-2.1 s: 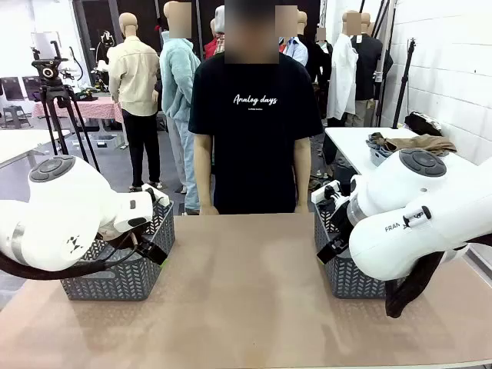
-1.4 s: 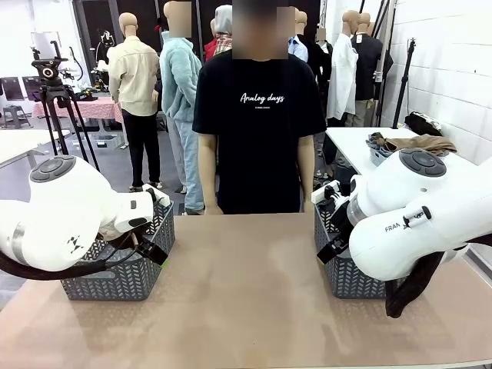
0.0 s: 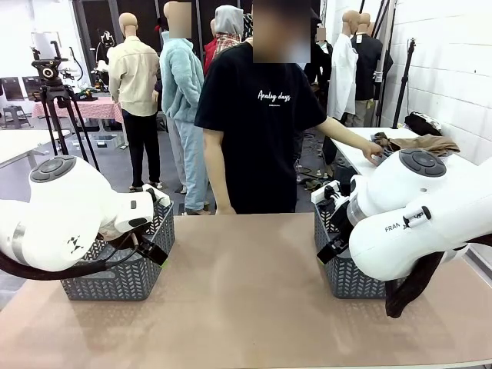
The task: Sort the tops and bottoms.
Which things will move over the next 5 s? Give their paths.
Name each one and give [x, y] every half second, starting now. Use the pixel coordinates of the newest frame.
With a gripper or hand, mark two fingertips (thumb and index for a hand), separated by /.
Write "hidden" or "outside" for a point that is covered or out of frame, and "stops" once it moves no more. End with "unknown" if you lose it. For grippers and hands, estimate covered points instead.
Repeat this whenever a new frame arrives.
translucent plastic basket: [404, 156] [404, 154] [372, 138] [314, 148] [259, 159] [243, 173] [242, 195] [241, 218] [238, 230] [234, 198] [232, 119]
teal top: hidden hidden hidden [309, 155] [260, 164] [244, 176] [242, 194] [241, 212] [238, 227] [242, 233] [244, 233]
blue denim shorts: [401, 150] [401, 149] [370, 135] [317, 139] [264, 149] [250, 170] [250, 206] [250, 241] [247, 250] stops
brown garment: [418, 145] [411, 143] [380, 122] [305, 124] [257, 133] hidden hidden hidden hidden hidden hidden
hand on the left: [235, 222]/[230, 232] [240, 221]/[235, 231] [288, 184]/[288, 196] [271, 138]/[284, 160] [218, 141]/[226, 161] [208, 145]/[217, 160] [210, 159]/[227, 167] [213, 172]/[236, 174] [208, 183]/[220, 183] [200, 155]/[212, 152] [190, 102]/[201, 100]
hand on the right: [383, 150]/[378, 165] [373, 143]/[371, 160] [350, 120]/[345, 135] [344, 124]/[346, 141] [301, 136]/[298, 165] [278, 155]/[276, 183] [272, 183]/[274, 204] [265, 210]/[273, 225] [269, 218]/[281, 229] [267, 201]/[278, 221] [279, 149]/[294, 191]
robot's left gripper: [163, 264]/[139, 249] [163, 264]/[139, 249] [163, 264]/[139, 249] [163, 264]/[140, 249] [175, 264]/[149, 249] [188, 276]/[160, 253] [198, 278]/[169, 253] stops
robot's right gripper: [345, 244]/[322, 261] [345, 244]/[322, 261] [345, 244]/[322, 261] [345, 243]/[321, 261] [338, 222]/[313, 239] [349, 187]/[322, 201] [353, 183]/[326, 196] stops

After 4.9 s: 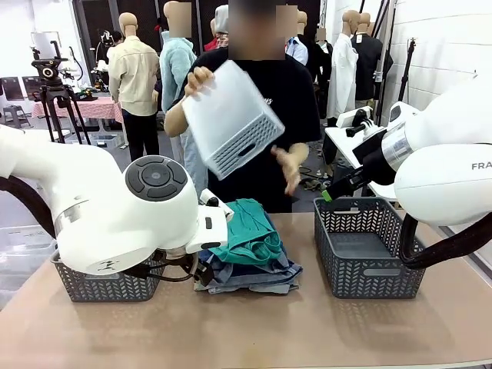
hand on the left: [187, 94]/[198, 91] [205, 136]/[210, 137] [224, 177]/[223, 184] [237, 211]/[231, 221] [233, 211]/[228, 222] [229, 212]/[224, 222] [223, 212]/[218, 223] [218, 214]/[213, 225] stops
hand on the right: [272, 149]/[288, 193] [307, 149]/[319, 181] [342, 149]/[350, 169] [367, 152]/[371, 162] [347, 169]/[352, 179] [327, 185]/[333, 196] [312, 201]/[317, 212] [306, 212]/[310, 222] [303, 215]/[308, 225] stops
robot's left gripper: [199, 278]/[170, 253] [199, 278]/[170, 253] [199, 278]/[170, 253] [199, 278]/[170, 253] [199, 278]/[170, 253] [199, 278]/[170, 253] [199, 278]/[170, 253] [200, 280]/[171, 254] [198, 294]/[163, 268] [198, 299]/[162, 272] [201, 309]/[163, 283]
robot's right gripper: [353, 183]/[326, 196] [353, 183]/[326, 196] [353, 183]/[326, 196] [353, 183]/[326, 196] [353, 183]/[326, 196] [353, 183]/[326, 196] [355, 184]/[327, 197] [368, 183]/[339, 196] [380, 181]/[351, 192] stops

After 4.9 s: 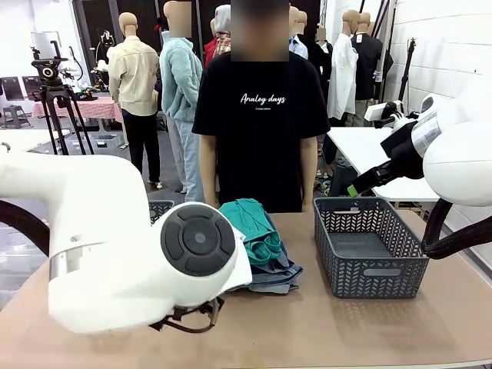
hand on the left: [218, 218]/[213, 228] [212, 219]/[207, 229] [205, 219]/[200, 229] stops
hand on the right: [301, 217]/[307, 227] [296, 218]/[301, 228] [290, 219]/[295, 229] stops
robot's left gripper: [200, 305]/[162, 279] [198, 305]/[160, 279] [197, 304]/[160, 278] [192, 264]/[154, 243] [212, 222]/[175, 211] [216, 221]/[179, 211] [269, 195]/[233, 198] [278, 231]/[241, 230] [273, 237]/[237, 235] [272, 236]/[237, 237] [268, 243]/[243, 243]

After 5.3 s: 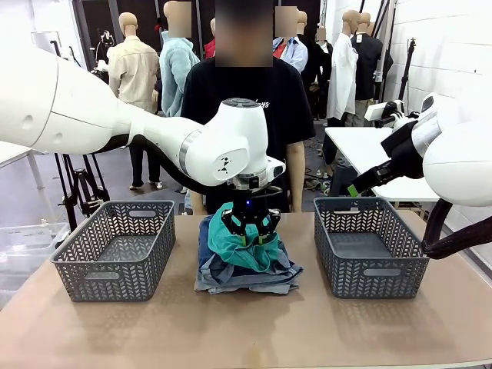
teal top: [244, 237] [241, 230] [239, 211] [232, 171] [224, 146] [232, 154] stops
hand on the left: [207, 221]/[201, 231] [208, 221]/[202, 231] [209, 221]/[204, 231] [212, 220]/[207, 230] [217, 219]/[212, 229] [221, 218]/[215, 228] [214, 214]/[208, 223] [192, 209]/[183, 215] [156, 187]/[149, 196] [126, 154]/[123, 165] [131, 168]/[128, 186]
hand on the right: [290, 220]/[294, 230] [290, 220]/[295, 230] [291, 220]/[296, 230] [294, 220]/[299, 230] [299, 218]/[305, 228] [303, 217]/[309, 227] [309, 216]/[315, 226] [314, 216]/[319, 226] stops
robot's left gripper: [262, 244]/[247, 244] [249, 242]/[248, 242] [234, 190]/[233, 190] [227, 111]/[226, 111] [227, 86]/[227, 86] [227, 90]/[227, 90] stops

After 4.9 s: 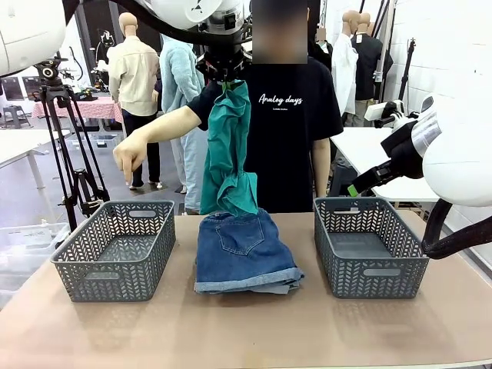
teal top: [228, 152] [230, 152] [222, 150] [186, 143] [149, 159] [144, 167] [140, 175] [105, 201] [123, 234] [119, 250] [116, 252]
hand on the left: [131, 168]/[128, 186] [130, 168]/[127, 186] [125, 167]/[123, 185] [122, 160]/[120, 176] [128, 156]/[125, 170] [179, 185]/[174, 197] [230, 214]/[224, 224] stops
robot's left gripper: [227, 90]/[227, 90] [227, 90]/[227, 90] [224, 88]/[223, 88] [178, 80]/[178, 80] [123, 91]/[122, 91] [91, 95]/[90, 95] [113, 119]/[112, 119] [104, 142]/[103, 143] [107, 199]/[106, 199] [111, 228]/[110, 228] [120, 220]/[102, 224]

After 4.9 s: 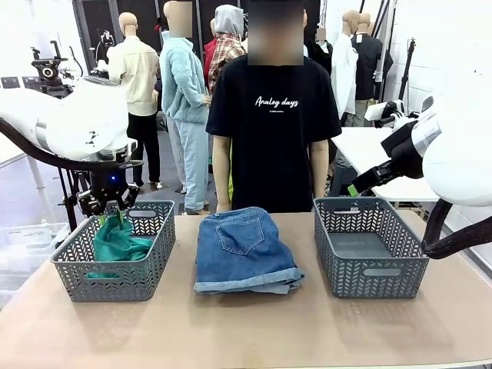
teal top: [118, 251] [110, 258] stops
hand on the left: [231, 216]/[225, 226] [231, 216]/[225, 226] [231, 216]/[225, 226] [228, 217]/[222, 227] [224, 217]/[218, 227] [220, 218]/[214, 228] [216, 219]/[210, 229] [212, 220]/[206, 230] stops
hand on the right: [312, 216]/[317, 226] [312, 216]/[317, 226] [312, 216]/[317, 226] [308, 216]/[314, 226] [304, 217]/[310, 227] [301, 217]/[306, 227] [298, 219]/[303, 229] [294, 220]/[300, 230] stops
robot's left gripper: [119, 221]/[105, 224] [127, 218]/[97, 225] [129, 217]/[96, 224] [129, 217]/[96, 224] [174, 189]/[143, 192] [182, 184]/[157, 182] [184, 186]/[159, 184] [188, 193]/[168, 185] [178, 194]/[159, 183] stops

